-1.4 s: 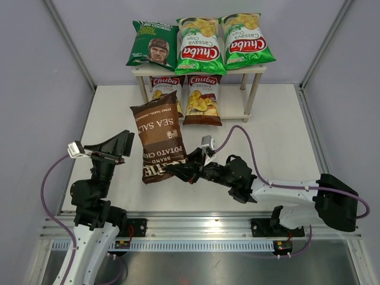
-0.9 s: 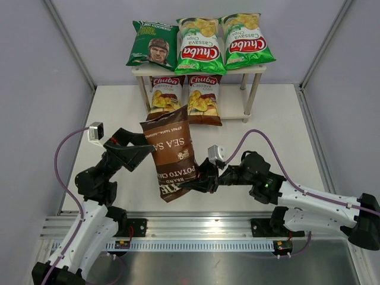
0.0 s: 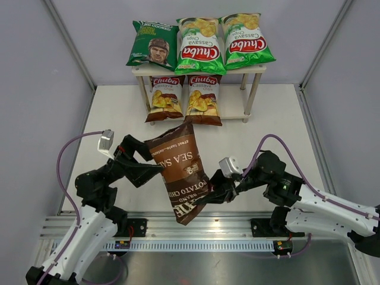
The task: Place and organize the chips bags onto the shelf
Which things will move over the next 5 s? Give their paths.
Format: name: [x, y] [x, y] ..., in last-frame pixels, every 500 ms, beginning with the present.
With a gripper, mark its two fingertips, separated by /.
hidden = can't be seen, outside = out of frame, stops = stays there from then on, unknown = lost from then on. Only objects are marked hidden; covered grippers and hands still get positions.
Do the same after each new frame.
brown Kettle sea salt chips bag: [180, 172] [172, 165] [164, 158] [152, 152] [144, 147] [144, 139] [146, 135] [153, 132] [177, 134] [201, 127] [223, 106]
robot's left gripper: [165, 148]/[163, 165] [165, 153]/[156, 170] [149, 153]/[148, 159] [133, 145]/[132, 149] [124, 143]/[124, 146] [122, 131]/[121, 133] [122, 130]/[121, 131] [128, 131]/[123, 136] [119, 129]/[127, 126] [122, 152]/[142, 147] [119, 155]/[140, 155]
robot's right gripper: [194, 201]/[192, 197] [188, 204]/[186, 199] [187, 195]/[185, 187] [178, 176]/[181, 157] [183, 159]/[188, 152] [171, 168]/[173, 158] [164, 162]/[165, 155] [169, 159]/[170, 156] [195, 149]/[197, 148] [210, 148]/[211, 148] [230, 118]/[231, 120]

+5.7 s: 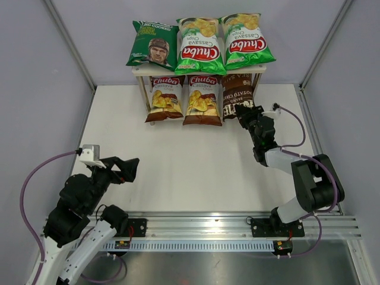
brown Kettle sea salt chips bag: [238, 91] [234, 93] [233, 93] stops
robot's right gripper: [237, 106]/[239, 108] [235, 108]/[237, 110] [233, 108]/[235, 110] [233, 107]/[235, 109] [232, 107]/[233, 109] [231, 107]/[231, 110] [232, 107]/[233, 114] [233, 110]/[233, 118] [234, 112]/[234, 118] [233, 115]/[233, 122] [233, 114]/[233, 122]

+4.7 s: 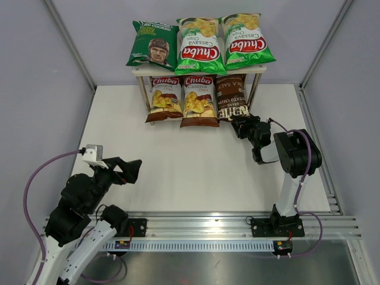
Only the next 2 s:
robot's left gripper: [120, 158]/[140, 160] [120, 158]/[140, 160] [112, 155]/[133, 152] [103, 154]/[125, 148] [102, 153]/[124, 148]
robot's right gripper: [233, 116]/[233, 123] [234, 108]/[234, 118] [238, 111]/[239, 124] [253, 118]/[266, 126] [262, 136]/[281, 141]

